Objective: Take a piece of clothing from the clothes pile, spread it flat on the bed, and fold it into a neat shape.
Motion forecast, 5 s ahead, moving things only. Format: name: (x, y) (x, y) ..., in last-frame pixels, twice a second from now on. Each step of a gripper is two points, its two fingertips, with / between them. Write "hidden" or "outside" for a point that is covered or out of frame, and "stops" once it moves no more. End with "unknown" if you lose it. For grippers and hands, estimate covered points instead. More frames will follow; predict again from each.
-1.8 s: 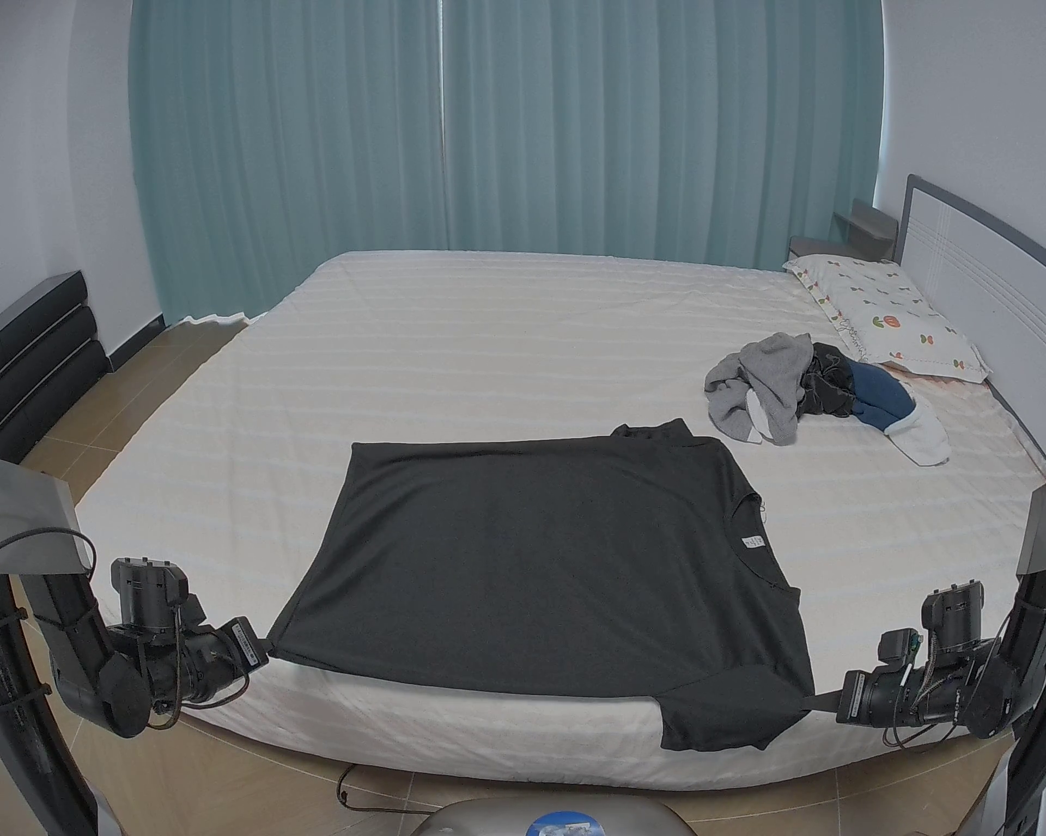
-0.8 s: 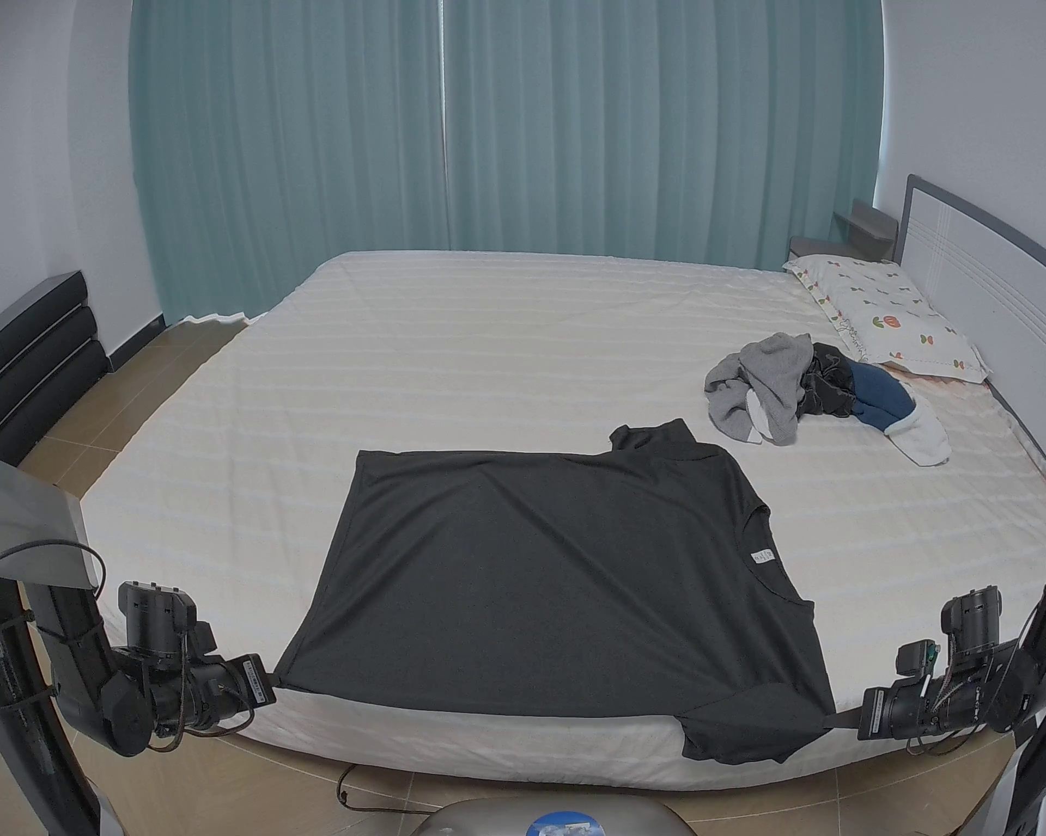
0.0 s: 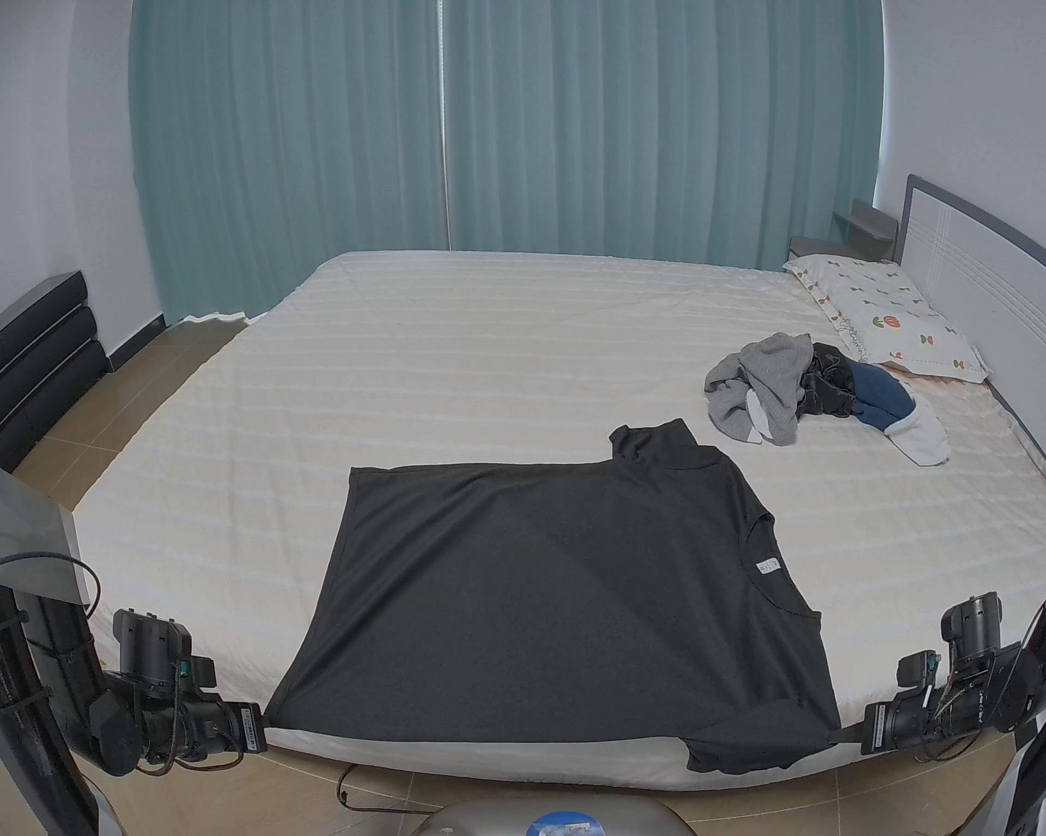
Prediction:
robot's left gripper: (261, 723)/(265, 723) (248, 742)/(252, 743) (277, 725)/(280, 725) (280, 687)/(341, 706) (313, 687)/(369, 702) (327, 677)/(330, 678) (298, 620)/(301, 620) (306, 609)/(316, 608) (302, 633)/(346, 621) (307, 643)/(352, 637) (309, 644)/(357, 641)
robot's right gripper: (834, 732)/(837, 732) (839, 736)/(842, 735) (838, 726)/(841, 726) (834, 714)/(837, 713) (833, 712)/(836, 712) (833, 712)/(836, 711) (834, 696)/(836, 696) (830, 687)/(833, 687) stops

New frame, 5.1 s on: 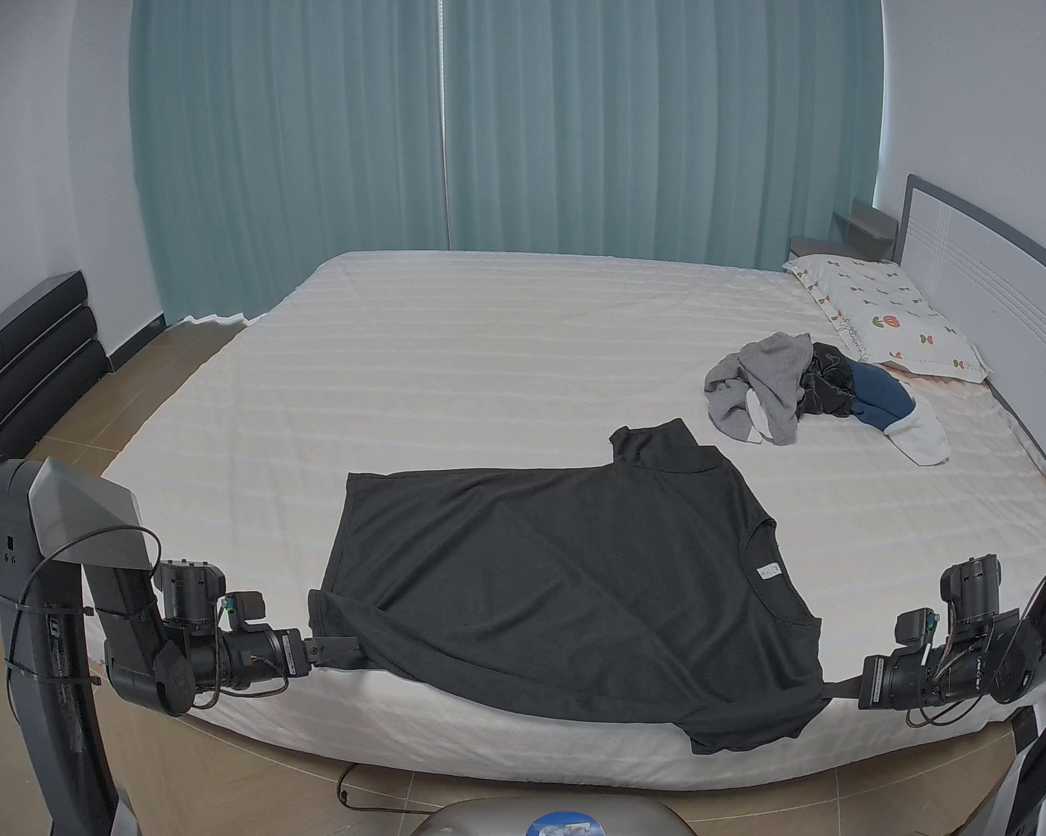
black T-shirt: (579, 591) (579, 591) (574, 598) (571, 604) (570, 612) (572, 621) (575, 620) (575, 601) (574, 585) stops
robot's left gripper: (313, 646)/(355, 644) (325, 657)/(328, 657) (303, 679)/(306, 679) (286, 700)/(289, 700) (276, 715)/(279, 716) (275, 728)/(278, 729) (274, 725)/(277, 726) (285, 642)/(288, 641) (297, 593)/(300, 591) (304, 589)/(306, 586) (320, 586)/(323, 584)
robot's right gripper: (827, 684)/(829, 684) (827, 682)/(830, 682) (833, 684)/(835, 684) (840, 699)/(842, 699) (847, 717)/(850, 717) (847, 738)/(850, 737) (850, 725)/(852, 724) (851, 649)/(853, 649) (841, 596)/(843, 597) (830, 580)/(832, 581) (814, 575)/(816, 576)

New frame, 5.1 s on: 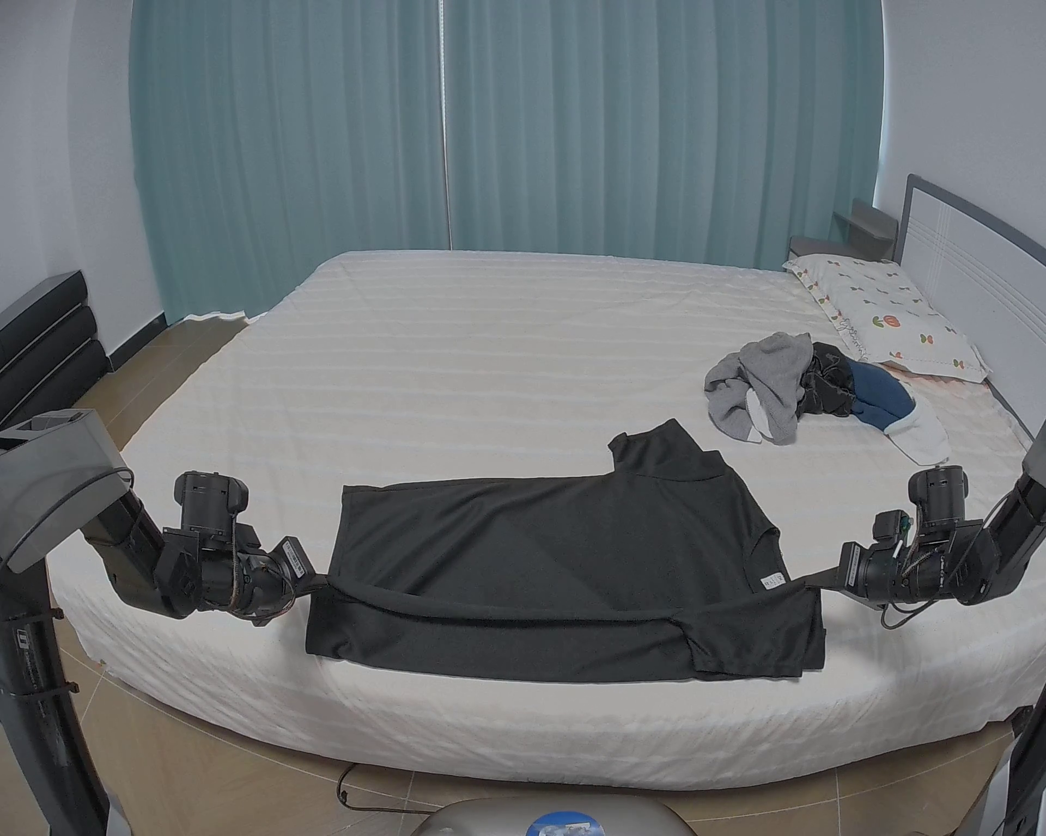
black T-shirt: (572, 580) (572, 580) (572, 594) (572, 608) (572, 619) stops
robot's left gripper: (323, 583)/(325, 581) (325, 582)/(332, 575) (300, 601)/(342, 554) (290, 594)/(326, 538) (288, 616)/(331, 568) (309, 633)/(358, 591) (309, 644)/(360, 603) (328, 637)/(331, 634) (318, 615)/(321, 612) stops
robot's right gripper: (809, 574)/(812, 575) (790, 574)/(802, 581) (780, 554)/(819, 587) (783, 552)/(821, 586) (774, 551)/(814, 582) (790, 586)/(830, 614) (798, 592)/(836, 621) (796, 596)/(835, 624) (792, 588)/(831, 615) (779, 605)/(819, 624) (770, 604)/(810, 619)

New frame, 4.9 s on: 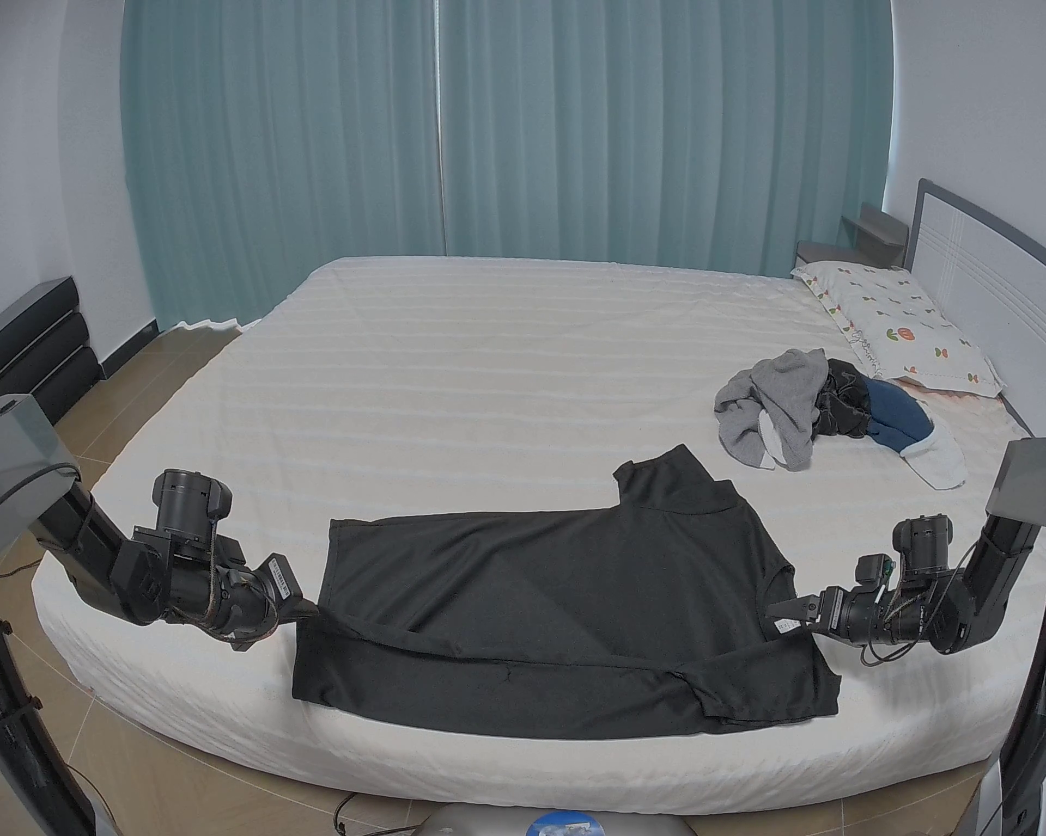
robot's left gripper: (312, 613)/(315, 611) (312, 613)/(315, 610) (312, 613)/(315, 610) (303, 620)/(306, 617) (269, 610)/(272, 607) (261, 622)/(264, 619) (260, 651)/(263, 649) (269, 652)/(272, 649) (294, 627)/(297, 625) (308, 631)/(311, 629) (285, 650)/(339, 605)
robot's right gripper: (771, 602)/(811, 618) (770, 620)/(810, 633) (795, 627)/(797, 628) (816, 609)/(818, 610) (838, 603)/(840, 604) (850, 603)/(852, 604) (853, 625)/(855, 626) (846, 629)/(848, 629) (814, 606)/(817, 606) (796, 606)/(798, 607) (774, 591)/(815, 605)

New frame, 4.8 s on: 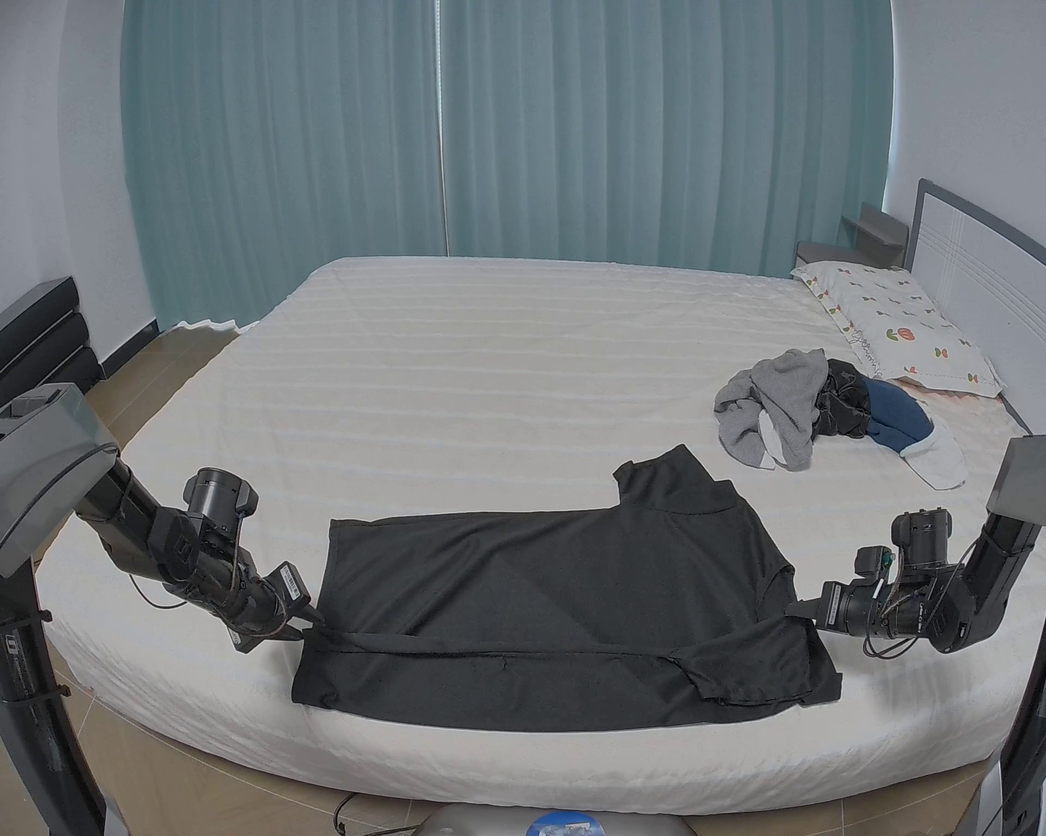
black T-shirt: (572, 617) (572, 617) (572, 624) (572, 636) (572, 638) (571, 637) (569, 635) stops
robot's left gripper: (299, 639)/(326, 618) (277, 645)/(328, 595) (278, 632)/(326, 579) (295, 583)/(342, 532) (318, 543)/(363, 505) (326, 549)/(365, 517) (332, 529)/(334, 526) (324, 509)/(326, 506) stops
robot's right gripper: (788, 602)/(802, 605) (778, 570)/(816, 598) (778, 569)/(816, 597) (773, 571)/(812, 598) (769, 576)/(808, 603) (762, 576)/(802, 603) (754, 547)/(795, 574) (717, 485)/(763, 511) (704, 467)/(750, 492) (707, 477)/(741, 494) (730, 480)/(732, 482)

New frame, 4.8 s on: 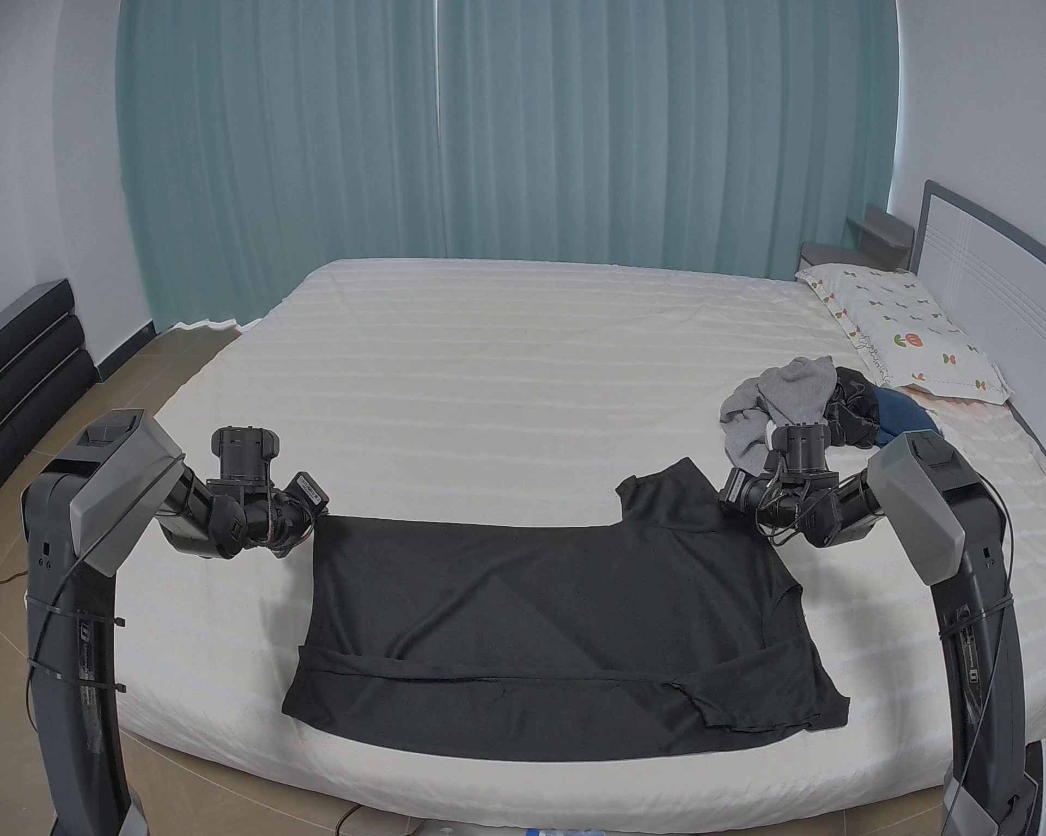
black T-shirt: (567, 634) (566, 624) (565, 615) (564, 609) (564, 614) (564, 609) (564, 616) (564, 641) (564, 650) stops
robot's left gripper: (322, 513)/(324, 510) (315, 497)/(317, 494) (309, 486)/(311, 483) (311, 483)/(314, 480) (309, 495)/(312, 492) (306, 487)/(309, 484) (306, 505)/(309, 502) (300, 550)/(303, 548) (297, 607)/(301, 606) (304, 623)/(308, 623) (278, 627)/(339, 617)
robot's right gripper: (724, 488)/(727, 489) (741, 457)/(743, 459) (755, 439)/(757, 441) (756, 436)/(758, 438) (762, 453)/(764, 455) (774, 442)/(776, 444) (779, 462)/(781, 464) (790, 519)/(792, 521) (792, 571)/(794, 572) (789, 603)/(792, 603) (767, 600)/(812, 607)

